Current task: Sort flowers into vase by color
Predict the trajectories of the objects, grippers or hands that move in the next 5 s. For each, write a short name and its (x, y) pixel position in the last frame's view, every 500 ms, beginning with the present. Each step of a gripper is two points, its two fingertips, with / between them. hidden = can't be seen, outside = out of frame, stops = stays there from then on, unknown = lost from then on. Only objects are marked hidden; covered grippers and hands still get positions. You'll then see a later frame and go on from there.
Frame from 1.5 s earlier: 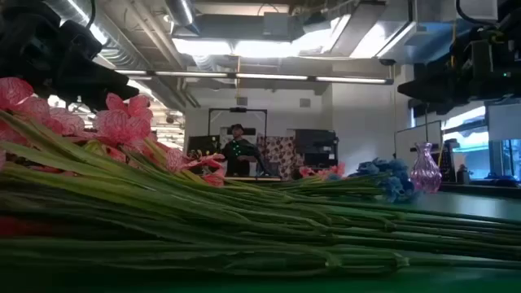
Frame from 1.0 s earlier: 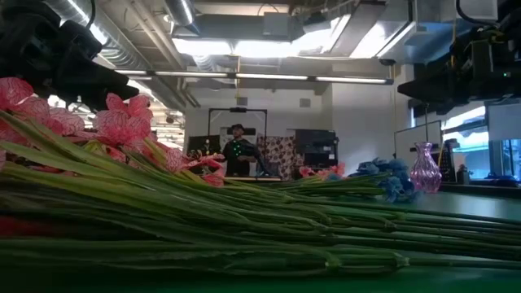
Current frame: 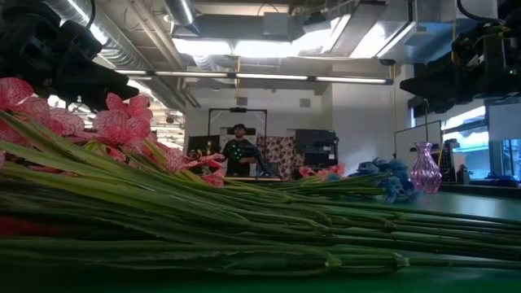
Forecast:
blue flower bunch: (360, 182) (360, 182) (360, 182) (360, 182) (359, 183) (358, 183) (340, 181) (369, 42) (409, 69) (413, 83) (412, 99)
robot's left gripper: (137, 93)/(128, 83) (137, 93)/(128, 83) (137, 93)/(127, 83) (138, 82)/(130, 66) (126, 74)/(114, 55) (78, 60)/(57, 34) (55, 51)/(33, 22) (99, 66)/(85, 41) (144, 77)/(139, 59) (151, 79)/(149, 65) (150, 72)/(150, 59)
robot's right gripper: (401, 83)/(401, 83) (401, 61)/(401, 62) (359, 74)/(359, 74) (313, 85)/(329, 98) (306, 129)/(342, 146) (311, 179)/(345, 193) (328, 172)/(331, 174) (369, 50)/(371, 51) (409, 51)/(410, 50) (416, 61)/(416, 61) (405, 85)/(413, 85)

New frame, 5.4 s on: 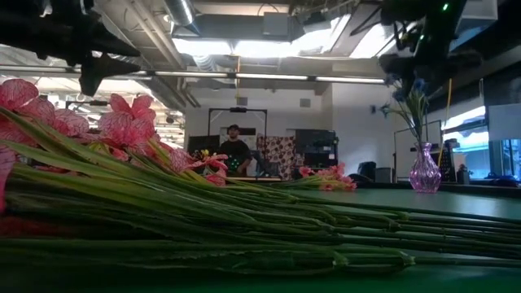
blue flower bunch: hidden hidden hidden hidden hidden hidden (197, 116) (226, 39) hidden hidden hidden
robot's left gripper: (140, 69)/(139, 56) (129, 97)/(133, 85) (132, 129)/(140, 121) (130, 162)/(149, 154) (140, 185)/(161, 177) (146, 189)/(150, 187) (208, 97)/(208, 96) (229, 19)/(229, 17) outside outside outside
robot's right gripper: (405, 89)/(427, 89) (382, 51)/(399, 58) (351, 9)/(363, 22) outside/(358, 9) outside/(361, 16) outside/(360, 15) outside/(359, 13) outside/(346, 12) outside outside outside

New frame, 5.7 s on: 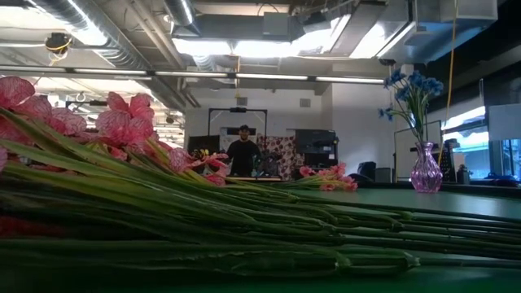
blue flower bunch: hidden hidden hidden (407, 22) (395, 60) (397, 75) (402, 85) (414, 98) (422, 100) stops
purple glass vase: (427, 169) (427, 169) (427, 169) (427, 169) (427, 169) (427, 169) (427, 169) (435, 169) (440, 170) stops
robot's left gripper: outside outside outside outside outside outside outside outside (219, 12)/(224, 1) (197, 12)/(201, 0) (165, 24)/(170, 12)
robot's right gripper: outside outside outside (397, 18)/(397, 18) (374, 53)/(374, 53) (383, 57)/(383, 57) (382, 71)/(382, 71) (400, 89)/(402, 88) (413, 94)/(423, 93) (428, 78)/(441, 81) (447, 70)/(458, 80)

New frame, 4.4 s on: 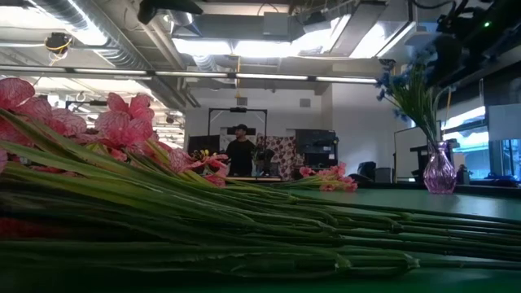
robot's left gripper: (201, 11)/(206, 0) (166, 23)/(170, 11) (163, 33)/(169, 24) (178, 61)/(183, 52) outside outside outside outside (247, 2)/outside outside outside
robot's right gripper: (427, 79)/(440, 80) (443, 72)/(454, 82) (448, 62)/(458, 74) (449, 10)/(449, 26) (445, 3)/(445, 19) (446, 1)/(445, 18) outside/(455, 16) outside outside outside outside

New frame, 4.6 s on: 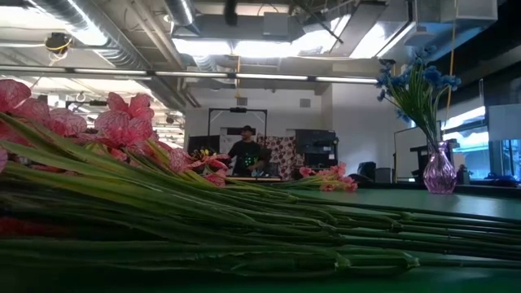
blue flower bunch: (303, 8) (313, 9) (324, 11) (362, 11) (415, 15) (429, 24) (437, 36) (442, 55) (447, 73) (451, 85) (453, 93)
robot's right gripper: outside outside outside outside outside (418, 21)/(418, 21) (430, 30)/(430, 30) (437, 53)/(438, 53) (445, 64)/(447, 64) (439, 82)/(446, 83) (443, 75)/(462, 81)

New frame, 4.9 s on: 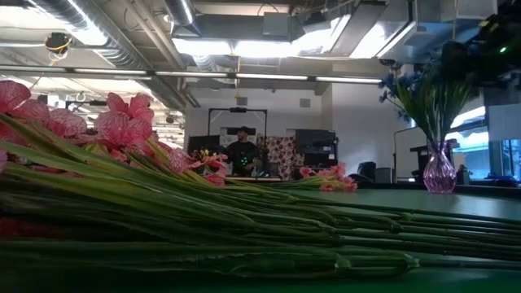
robot's left gripper: outside outside outside (224, 13)/outside (173, 49)/(182, 38) (178, 85)/(190, 75) (178, 97)/(188, 89) (182, 100)/(192, 93) (182, 100)/(192, 94) (191, 97)/(201, 91) (190, 96)/(200, 90)
robot's right gripper: (442, 72)/(462, 77) (430, 81)/(447, 89) (447, 73)/(465, 82) (472, 75)/(491, 86) (489, 50)/(501, 66) outside outside outside/(484, 8) outside outside outside

